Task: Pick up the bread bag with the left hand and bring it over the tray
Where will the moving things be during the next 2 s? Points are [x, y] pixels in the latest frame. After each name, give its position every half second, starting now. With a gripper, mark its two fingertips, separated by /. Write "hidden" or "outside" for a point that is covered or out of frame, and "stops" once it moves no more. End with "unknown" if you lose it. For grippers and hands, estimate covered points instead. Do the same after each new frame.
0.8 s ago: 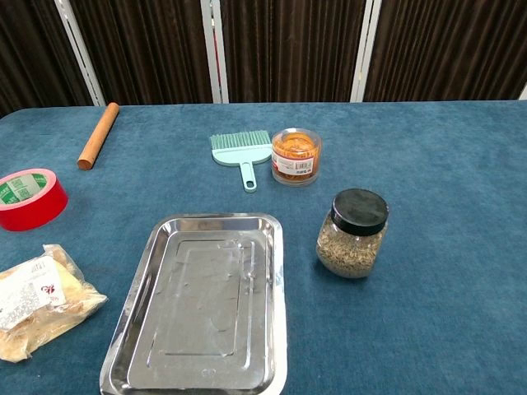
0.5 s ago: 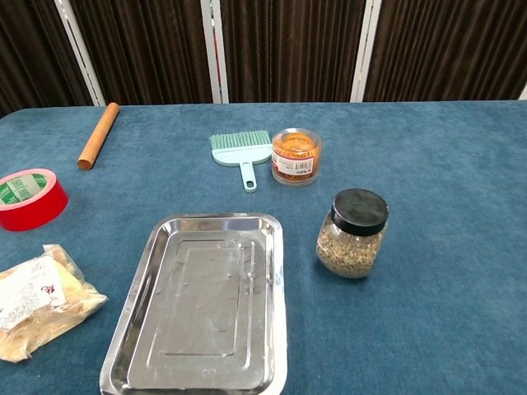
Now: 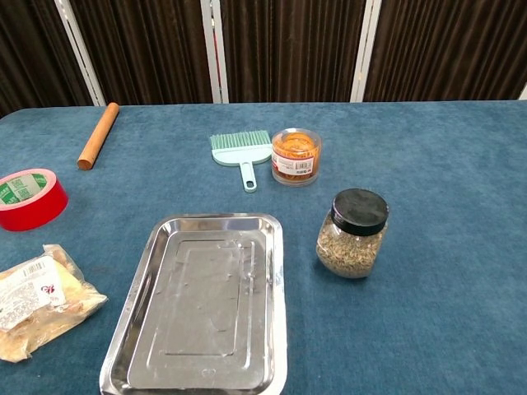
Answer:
bread in clear plastic bag: [40, 301] [58, 297] [55, 236] [128, 184] [188, 296]
left gripper: outside [70, 251]/[41, 321] [51, 188]/[40, 257] [126, 134]/[123, 205] [153, 128]/[112, 230]

